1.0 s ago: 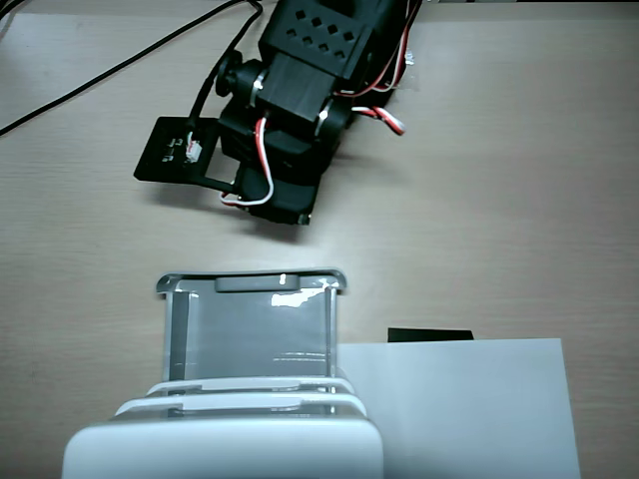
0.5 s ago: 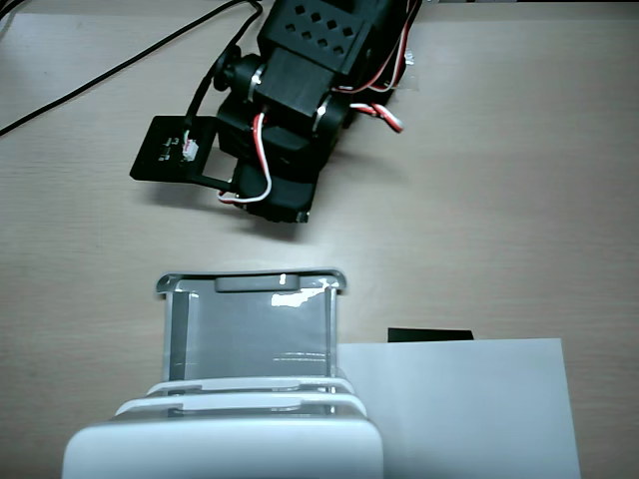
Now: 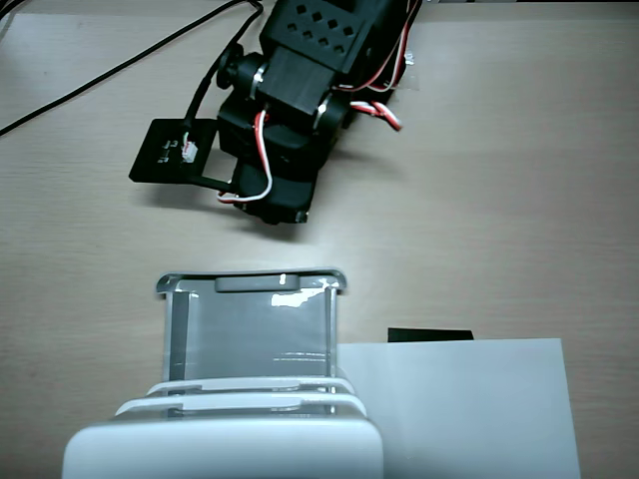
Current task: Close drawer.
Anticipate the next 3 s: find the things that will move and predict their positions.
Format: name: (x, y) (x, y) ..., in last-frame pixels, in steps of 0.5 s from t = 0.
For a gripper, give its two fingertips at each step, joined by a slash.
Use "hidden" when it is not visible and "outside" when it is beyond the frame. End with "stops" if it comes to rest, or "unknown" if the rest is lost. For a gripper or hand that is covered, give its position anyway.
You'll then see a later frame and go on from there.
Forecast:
gray translucent drawer: (251, 336) (251, 336) (251, 336) (251, 336) (252, 371) (254, 413) (254, 426)
gripper: (273, 216)/(273, 216) (269, 220)/(269, 220) (267, 226)/(267, 226) (266, 242)/(266, 242) (257, 295)/(257, 295) (255, 352)/(255, 352) (254, 355)/(254, 355)

